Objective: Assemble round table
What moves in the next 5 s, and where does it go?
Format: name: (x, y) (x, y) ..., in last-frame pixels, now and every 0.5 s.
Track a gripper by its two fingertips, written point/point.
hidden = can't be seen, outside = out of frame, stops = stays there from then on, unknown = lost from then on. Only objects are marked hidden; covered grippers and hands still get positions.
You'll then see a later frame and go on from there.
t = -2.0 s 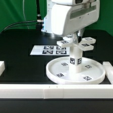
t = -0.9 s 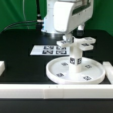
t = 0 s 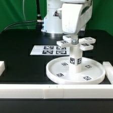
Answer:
gripper: (76, 43)/(81, 36) (75, 44)/(80, 37) (74, 47)/(79, 39) (75, 45)/(79, 40) (70, 44)/(81, 41) (70, 43)/(84, 42) (70, 43)/(84, 43) (71, 42)/(83, 44) (73, 42)/(81, 45) (75, 42)/(79, 45) (78, 43)/(76, 46)

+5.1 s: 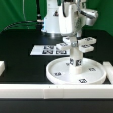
gripper: (79, 43)/(76, 46) (80, 41)/(76, 46) (79, 34)/(81, 37) (78, 33)/(95, 35) (76, 35)/(97, 35) (75, 36)/(96, 33) (76, 38)/(92, 33) (77, 41)/(85, 34) (73, 44)/(79, 38) (73, 46)/(78, 39) (72, 46)/(78, 40)

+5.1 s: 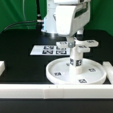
white round tabletop: (76, 72) (76, 72) (76, 72) (76, 72) (75, 73) (74, 73) (75, 72) (76, 73) stops
gripper: (73, 46)/(79, 40) (73, 46)/(80, 40) (73, 46)/(81, 40) (72, 46)/(79, 41) (72, 45)/(78, 41) (70, 45)/(79, 42) (69, 44)/(82, 42) (71, 43)/(84, 43) (72, 43)/(83, 44) (75, 42)/(81, 44) (77, 42)/(80, 44)

